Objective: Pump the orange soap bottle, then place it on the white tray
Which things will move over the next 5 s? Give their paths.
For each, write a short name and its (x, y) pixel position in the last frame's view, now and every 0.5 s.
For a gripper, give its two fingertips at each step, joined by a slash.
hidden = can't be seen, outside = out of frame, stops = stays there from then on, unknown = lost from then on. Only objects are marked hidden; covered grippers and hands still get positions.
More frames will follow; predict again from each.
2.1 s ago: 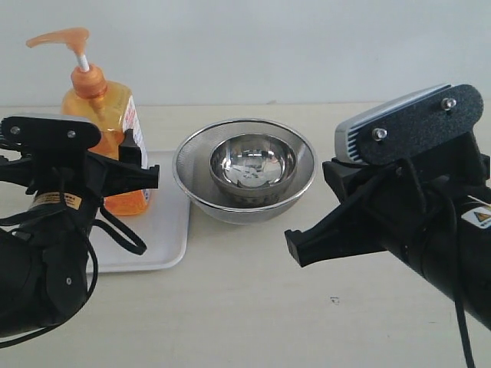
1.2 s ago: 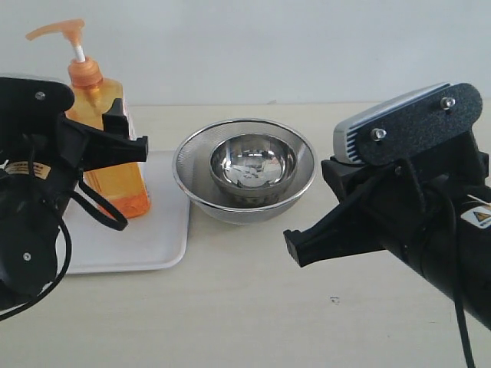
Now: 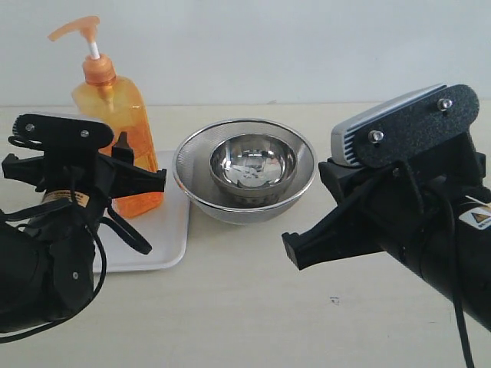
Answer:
orange soap pump bottle: (117, 135) (104, 134) stops
robot's left gripper: (87, 131)/(122, 135) (61, 143)/(94, 144) (37, 134)/(88, 135) (50, 164)/(56, 164) (136, 172)/(141, 174) (140, 169)/(145, 172) (123, 113)/(129, 115) (91, 109)/(95, 111) outside outside outside
robot's right gripper: (322, 166)/(322, 166) (321, 166)/(321, 166) (320, 165)/(320, 165) (332, 149)/(332, 149) (341, 141)/(341, 141) stops

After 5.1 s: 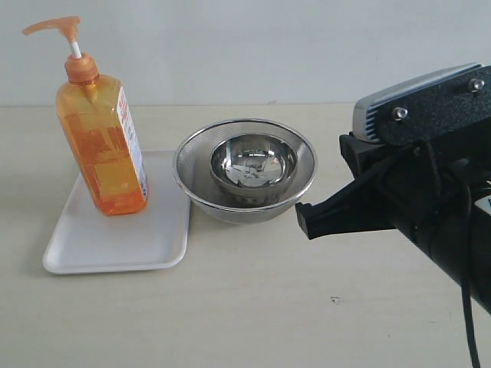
robot's right gripper: (343, 139)/(343, 139) (343, 139)/(343, 139) (343, 139)/(343, 139) (343, 139)/(343, 139) (343, 140)/(344, 140) (457, 120)/(457, 120) outside outside outside outside outside

